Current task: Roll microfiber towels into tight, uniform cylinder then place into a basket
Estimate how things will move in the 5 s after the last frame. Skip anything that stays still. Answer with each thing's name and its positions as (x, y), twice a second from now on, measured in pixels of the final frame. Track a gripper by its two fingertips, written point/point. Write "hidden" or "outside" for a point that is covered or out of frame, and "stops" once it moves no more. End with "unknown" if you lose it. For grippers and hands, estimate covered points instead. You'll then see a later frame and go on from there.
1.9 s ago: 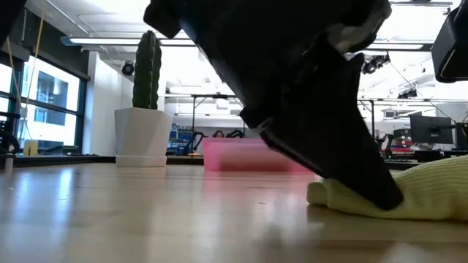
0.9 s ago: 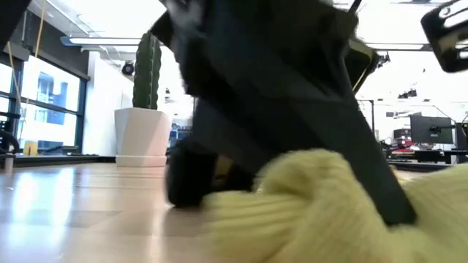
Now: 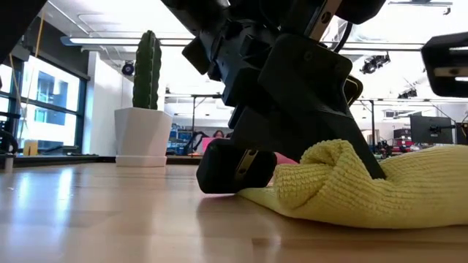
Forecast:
yellow microfiber towel: (393, 189) (391, 190) (390, 187) (391, 180) (391, 178) (391, 176) (391, 176) (386, 176) (377, 175) (374, 179) (370, 183)
robot's left gripper: (361, 193)/(362, 192) (362, 192)/(364, 191) (362, 190)/(366, 186) (389, 155)/(394, 148) (370, 149)/(384, 123) (339, 130)/(347, 95) (251, 106)/(256, 93) outside (424, 21)/outside (344, 143)/(363, 144) (328, 137)/(334, 150)
robot's right gripper: outside outside outside/(434, 209) outside/(453, 225) outside outside outside outside outside outside/(467, 231) outside/(466, 229)

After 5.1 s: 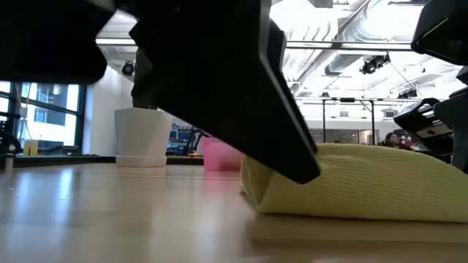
yellow microfiber towel: (369, 183) (369, 185) (369, 186) (370, 188) (373, 191) (367, 192) (350, 195) (335, 190) (324, 179) (312, 167) (293, 177)
robot's left gripper: (319, 138)/(323, 154) (302, 200)/(305, 224) (302, 225)/(304, 227) (309, 225)/(311, 225) (346, 210)/(348, 209) (349, 212)/(352, 210) (347, 212)/(349, 209) (326, 210)/(328, 207) (240, 153)/(241, 152) (232, 127)/(232, 125) (220, 172)/(221, 176)
robot's right gripper: outside/(466, 229) outside/(465, 228) outside/(455, 145) outside outside outside/(435, 156) (432, 218)/(388, 190) (415, 224)/(411, 221) (425, 219)/(425, 219) (399, 183)/(398, 184) (364, 185)/(364, 185)

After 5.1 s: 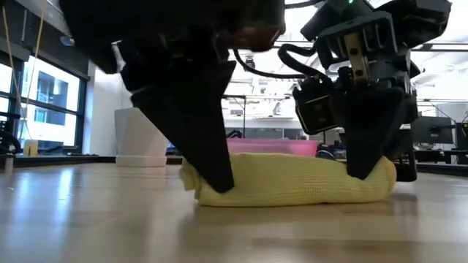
yellow microfiber towel: (289, 180) (282, 175) (283, 176) (278, 177) (263, 178) (260, 180) (263, 182) (265, 171) (270, 168) (274, 170) (279, 174)
robot's left gripper: (220, 174)/(223, 178) (211, 201)/(213, 202) (215, 203)/(218, 204) (214, 204)/(217, 205) (215, 204)/(217, 205) (215, 204)/(217, 205) (220, 188)/(222, 187) (190, 152)/(188, 152) (225, 116)/(221, 118) (226, 104)/(222, 111) (239, 133)/(238, 145)
robot's right gripper: (363, 191)/(364, 192) (339, 145)/(335, 157) (423, 77)/(372, 77) (376, 168)/(339, 152) (333, 167)/(305, 150) (325, 199)/(298, 178) (329, 207)/(318, 202) (341, 211)/(340, 211) (343, 211)/(343, 212) (343, 211)/(343, 211) (347, 211)/(347, 212)

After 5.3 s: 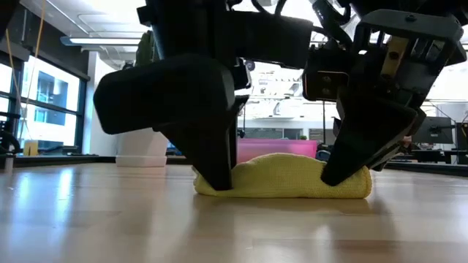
yellow microfiber towel: (282, 177) (317, 181) (348, 182) (377, 181) (391, 188) (380, 183) (375, 178) (372, 180) (371, 184) (366, 183) (361, 183)
robot's left gripper: (230, 173)/(226, 186) (211, 203)/(211, 204) (277, 195)/(277, 194) (310, 188)/(311, 187) (338, 191)/(340, 188) (299, 156)/(303, 139) (276, 115)/(275, 105) (301, 141)/(301, 145) (289, 188)/(291, 189) (265, 191)/(266, 177) (290, 178)/(297, 162)
robot's right gripper: (347, 211)/(346, 212) (388, 154)/(365, 161) outside/(416, 66) outside/(453, 128) outside/(455, 176) outside (438, 207)/(437, 208) (431, 208)/(430, 208) (431, 206)/(428, 206) outside/(438, 96) (457, 161)/(408, 147)

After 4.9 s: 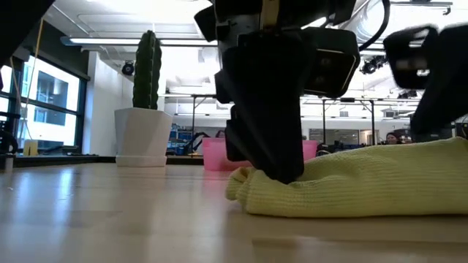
yellow microfiber towel: (362, 182) (359, 187) (363, 188) (372, 187) (380, 186) (380, 186) (374, 185) (358, 183) (343, 181) (329, 179) (329, 180)
robot's left gripper: (290, 179)/(297, 164) (290, 177)/(298, 160) (292, 175)/(299, 157) (275, 130)/(280, 95) (288, 46)/(289, 2) (293, 121)/(289, 100) (167, 57)/(150, 51) (196, 78)/(189, 68) (255, 74)/(250, 63) (263, 130)/(254, 132) (262, 173)/(262, 172)
robot's right gripper: outside/(421, 125) (438, 191)/(384, 175) (444, 211)/(384, 200) outside/(446, 224) outside outside (443, 225)/(438, 226) (397, 207)/(394, 209) (368, 194)/(366, 196) stops

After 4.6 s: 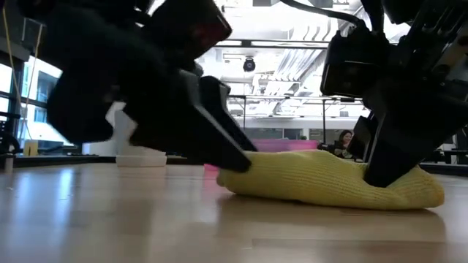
yellow microfiber towel: (329, 179) (329, 180) (319, 173) (315, 174) (312, 174) (309, 174) (312, 168) (307, 156) (279, 116) (270, 132) (270, 140)
robot's left gripper: (263, 142)/(255, 148) (260, 177)/(260, 170) (244, 186)/(246, 182) (250, 185)/(252, 181) (251, 184)/(253, 180) (261, 173)/(264, 168) (270, 142)/(274, 133) (233, 92)/(235, 73) outside outside outside
robot's right gripper: (365, 193)/(363, 196) (365, 193)/(363, 196) (371, 103)/(340, 117) (377, 115)/(343, 116) (343, 155)/(322, 152) (329, 187)/(309, 183) (332, 215)/(324, 212) (311, 182)/(310, 182) (271, 102)/(271, 101) (269, 136)/(269, 135) (269, 142)/(270, 141)

